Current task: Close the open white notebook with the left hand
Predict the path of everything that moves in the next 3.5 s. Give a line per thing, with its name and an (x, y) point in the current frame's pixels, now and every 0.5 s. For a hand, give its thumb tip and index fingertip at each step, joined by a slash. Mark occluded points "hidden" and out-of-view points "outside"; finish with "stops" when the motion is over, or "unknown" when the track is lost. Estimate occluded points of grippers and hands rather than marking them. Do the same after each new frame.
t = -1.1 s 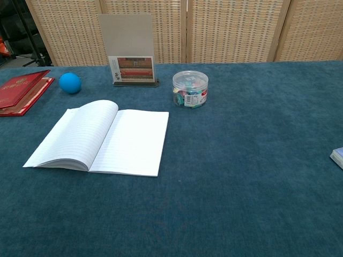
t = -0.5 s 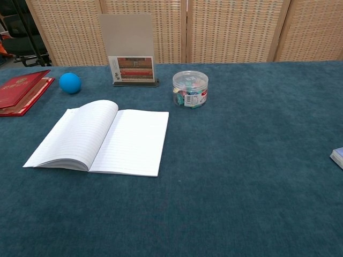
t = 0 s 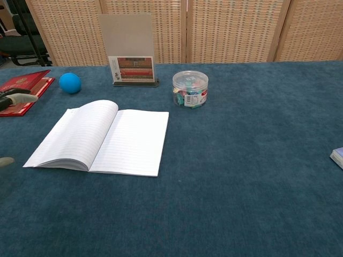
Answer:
white notebook with yellow stripe: (102, 139) (102, 139) (102, 139) (104, 138) (108, 127) (108, 119) (139, 128) (151, 136)
left robot hand: (13, 160)/(38, 99) (52, 168)/(75, 112) (65, 171)/(84, 118) (68, 168)/(85, 116) (57, 140)/(82, 110) (69, 128)/(105, 105) (102, 126)/(157, 130) (133, 114)/(182, 94)

